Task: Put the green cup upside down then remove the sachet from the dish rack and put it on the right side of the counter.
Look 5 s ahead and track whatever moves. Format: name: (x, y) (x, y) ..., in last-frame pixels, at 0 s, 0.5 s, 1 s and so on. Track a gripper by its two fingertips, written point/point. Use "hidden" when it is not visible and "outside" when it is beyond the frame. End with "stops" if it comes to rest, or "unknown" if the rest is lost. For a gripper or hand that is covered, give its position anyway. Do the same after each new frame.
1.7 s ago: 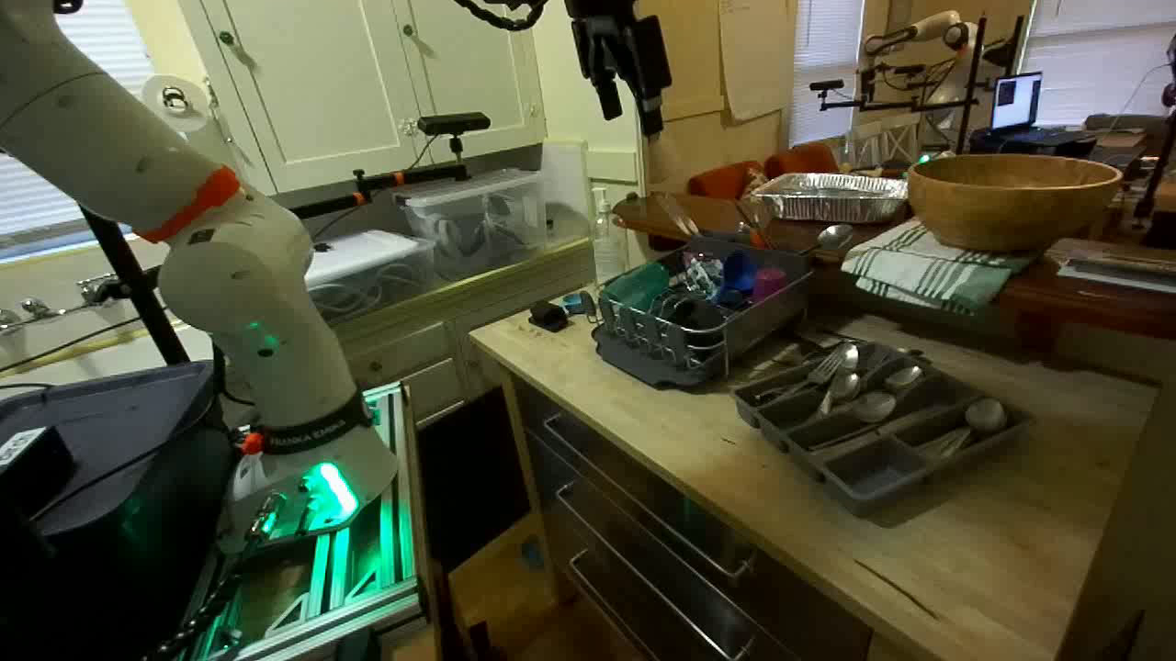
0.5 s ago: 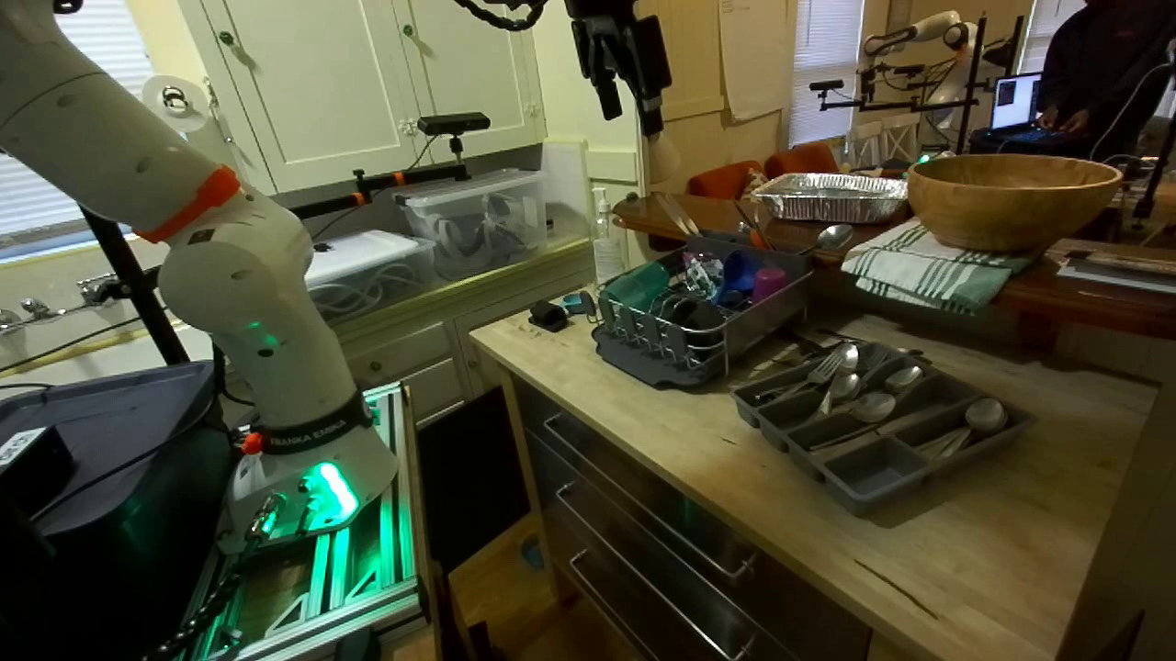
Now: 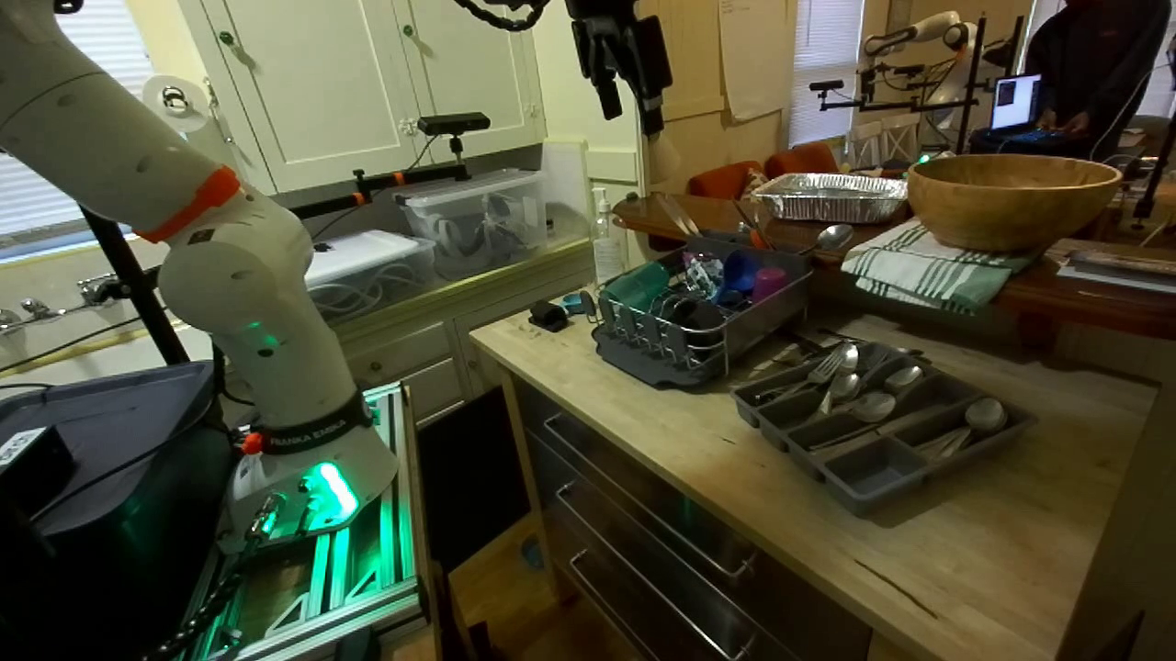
green cup: (636, 292) (636, 292) (636, 292) (636, 292) (636, 292) (636, 292) (636, 292) (636, 292) (636, 292) (637, 292) (654, 274)
gripper: (654, 133)/(616, 121) (660, 159)/(616, 147) (642, 192)/(601, 179) (642, 196)/(600, 183) (650, 228)/(613, 216) (653, 258)/(620, 247) (657, 262)/(626, 251) (669, 267)/(640, 255) (666, 275)/(638, 264) (669, 276)/(647, 269) (679, 255)/(658, 249)

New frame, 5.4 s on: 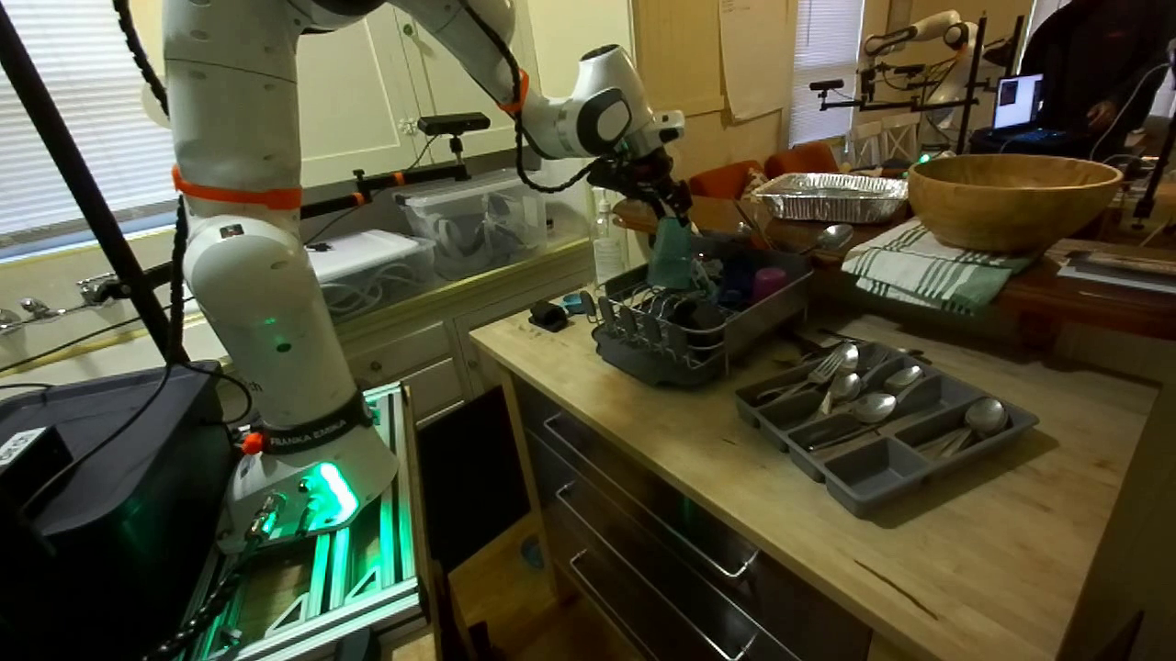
gripper: (685, 224)/(663, 219) (670, 217)/(648, 211) (667, 226)/(642, 218) (687, 233)/(658, 227) (662, 262)/(627, 256) (666, 262)/(627, 260) (672, 256)/(629, 263) (673, 255)/(630, 262) (684, 236)/(644, 252) (689, 239)/(654, 259) (690, 246)/(657, 266)

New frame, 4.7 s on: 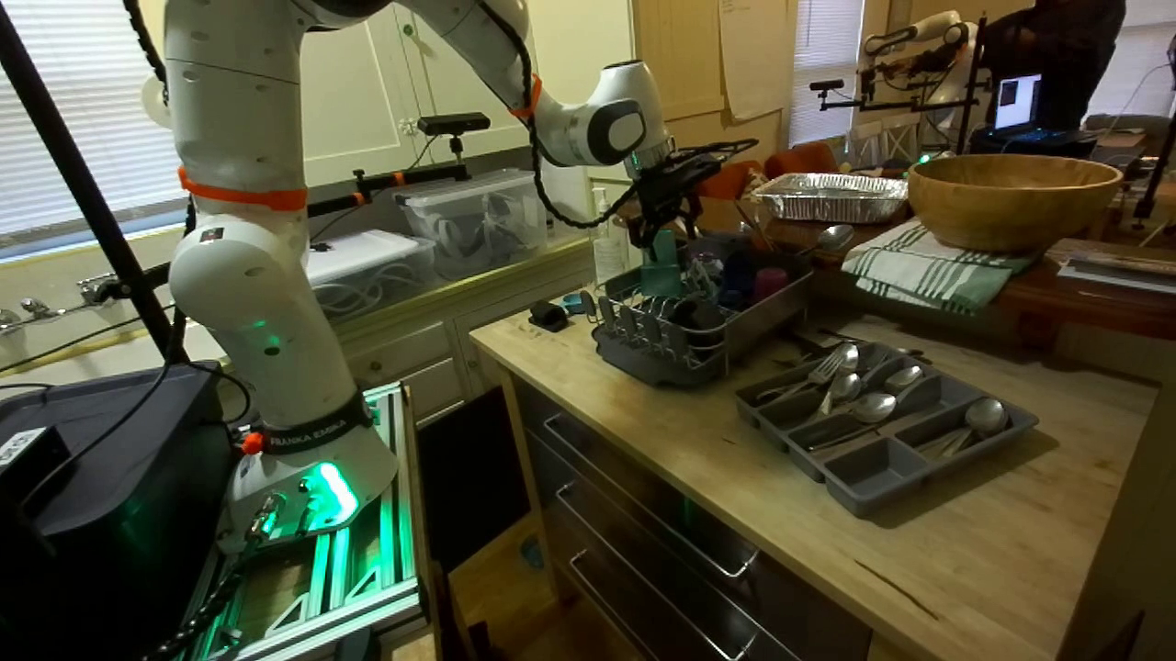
shiny printed sachet: (695, 281) (695, 281) (695, 281) (695, 281) (695, 283) (698, 284) (704, 271) (720, 237) (741, 223) (736, 290) (730, 356)
gripper: (690, 240)/(656, 260) (695, 255)/(663, 276) (710, 256)/(681, 277) (714, 258)/(685, 279) (711, 272)/(688, 289) (713, 277)/(705, 283) (702, 260)/(701, 261) (705, 213)/(703, 214) (748, 195)/(746, 197) (778, 259)/(776, 261) (728, 376)/(726, 377)

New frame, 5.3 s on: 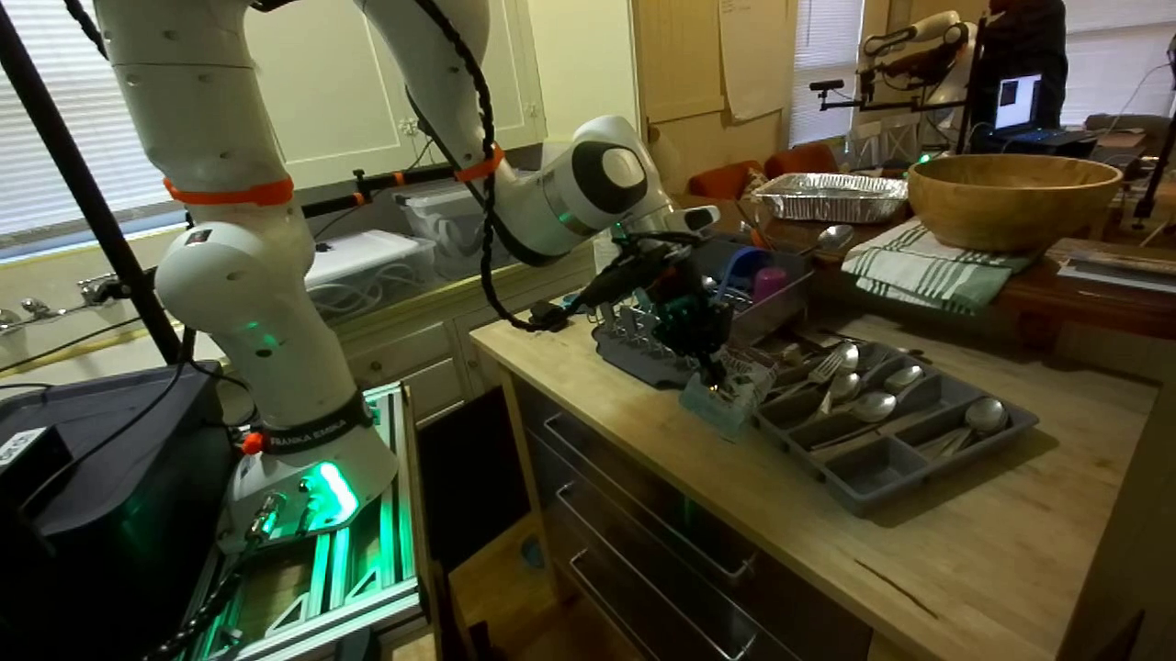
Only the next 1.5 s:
shiny printed sachet: (728, 391) (788, 430) (862, 475) (937, 521)
gripper: (720, 378)/(717, 378) (761, 407)/(759, 407) (867, 452)/(864, 451) (925, 501)/(921, 501)

